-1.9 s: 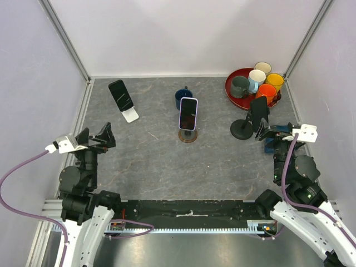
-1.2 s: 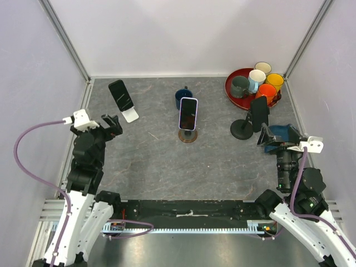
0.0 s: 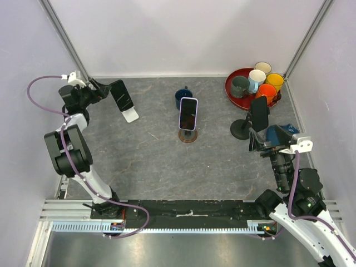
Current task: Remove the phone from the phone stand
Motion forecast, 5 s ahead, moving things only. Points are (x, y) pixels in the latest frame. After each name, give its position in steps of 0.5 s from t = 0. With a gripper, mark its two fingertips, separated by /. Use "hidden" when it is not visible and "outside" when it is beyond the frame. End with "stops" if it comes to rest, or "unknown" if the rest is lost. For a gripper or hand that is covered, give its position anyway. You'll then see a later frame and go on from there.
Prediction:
black phone: (121, 95) (121, 95) (121, 95) (122, 95) (120, 93) (125, 87) (134, 102) (149, 131) (154, 145) stops
robot's left gripper: (100, 90)/(111, 86) (108, 87)/(115, 85) (115, 87)/(118, 87) (120, 88)/(120, 88) (118, 86)/(119, 86) (117, 80)/(117, 80) (129, 85)/(129, 85) (147, 123)/(148, 123) (153, 135)/(153, 135) stops
robot's right gripper: (250, 127)/(273, 124) (246, 127)/(269, 123) (244, 127)/(267, 123) (243, 128)/(265, 123) (243, 128)/(265, 123) (241, 129)/(263, 123) (225, 130)/(245, 120) (187, 145)/(201, 134) (159, 160)/(173, 148) (149, 154)/(164, 144) (149, 152)/(166, 143)

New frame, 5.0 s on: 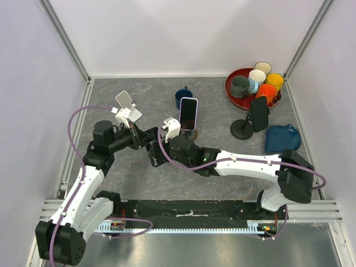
black phone: (156, 146) (156, 147) (156, 148) (158, 152) (180, 163) (202, 163) (216, 161) (214, 159) stops
robot's left gripper: (154, 137)/(155, 137) (154, 137)/(155, 138) (156, 138)/(156, 138) (153, 137)/(160, 139) (149, 137)/(158, 138) (142, 141)/(154, 143) (141, 141)/(153, 143) (141, 141)/(153, 143) (141, 141)/(153, 143) (142, 140)/(154, 143) (144, 140)/(155, 143)
robot's right gripper: (149, 153)/(165, 143) (147, 153)/(164, 144) (146, 152)/(163, 143) (151, 155)/(165, 146) (173, 169)/(187, 160) (207, 161)/(223, 159) (208, 160)/(224, 158) (206, 159)/(224, 158) (206, 151)/(224, 150) (197, 132)/(215, 125) (197, 120)/(210, 115)

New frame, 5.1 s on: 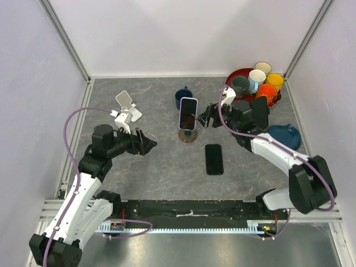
phone in lavender case: (188, 114) (188, 114) (188, 114) (186, 114) (186, 109) (188, 117) (191, 135) (195, 153) (196, 161) stops
robot's right gripper: (196, 117)/(208, 114) (191, 109)/(201, 105) (190, 109)/(195, 106) (190, 108)/(191, 107) (190, 105)/(191, 105) (193, 98)/(194, 97) (198, 128)/(199, 127) (201, 152)/(202, 152) (199, 153)/(200, 153) stops

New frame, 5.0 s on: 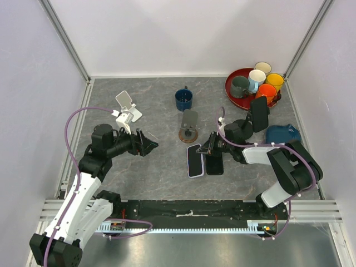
robot's left gripper: (146, 140)/(157, 144) (146, 140)/(157, 144) (146, 140)/(157, 144) (146, 140)/(157, 144) (146, 140)/(157, 144) (143, 141)/(155, 145) (141, 143)/(153, 148) (143, 146)/(155, 152) stops
robot's right gripper: (198, 151)/(199, 151) (197, 151)/(199, 151) (199, 153)/(205, 154) (199, 155)/(206, 156) (197, 148)/(211, 147) (209, 128)/(228, 125) (242, 106)/(264, 106) (249, 104)/(270, 106) (248, 104)/(269, 105) (251, 101)/(271, 102) (247, 102)/(266, 101)

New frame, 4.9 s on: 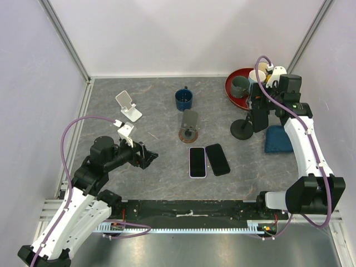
dark grey phone: (259, 114) (259, 114) (258, 116) (253, 118) (235, 123) (198, 140) (163, 146) (163, 142) stops
black round-base phone stand: (247, 123) (247, 123) (245, 125) (238, 127) (218, 134) (183, 155) (150, 158) (156, 155) stops
robot's left gripper: (145, 147)/(157, 154) (145, 147)/(157, 154) (145, 148)/(157, 155) (145, 148)/(157, 155) (143, 146)/(155, 153) (129, 141)/(144, 146) (125, 140)/(140, 144) (123, 139)/(139, 144) (124, 139)/(139, 143) (125, 140)/(140, 144) (126, 140)/(142, 144)
robot's right gripper: (247, 101)/(267, 100) (246, 105)/(264, 104) (247, 106)/(264, 104) (241, 109)/(258, 106) (224, 109)/(240, 102) (179, 136)/(190, 123) (147, 146)/(157, 131) (146, 143)/(154, 127) (147, 144)/(154, 127) (147, 145)/(154, 128) (144, 143)/(152, 122)

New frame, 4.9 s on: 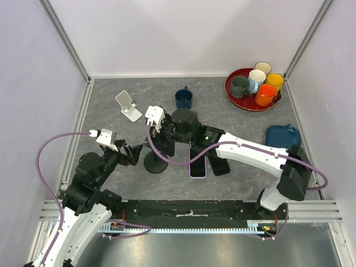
dark grey phone: (162, 141) (162, 141) (161, 141) (161, 141) (161, 141) (165, 140) (171, 139) stops
black round-base phone stand: (157, 155) (157, 155) (157, 155) (157, 155) (157, 155) (161, 154) (166, 155) (168, 156) stops
robot's left gripper: (126, 140)/(141, 144) (128, 142)/(143, 144) (138, 156)/(150, 155) (147, 149)/(158, 152) (153, 148)/(162, 151) (160, 148)/(165, 150) (166, 151)/(171, 153) stops
robot's right gripper: (144, 144)/(152, 124) (152, 137)/(163, 115) (173, 145)/(185, 124) (175, 147)/(186, 126) (174, 147)/(186, 127) (171, 149)/(182, 129) (164, 153)/(178, 135) (163, 147)/(178, 135) (163, 139)/(172, 132) (163, 137)/(168, 133) (168, 135)/(171, 133)

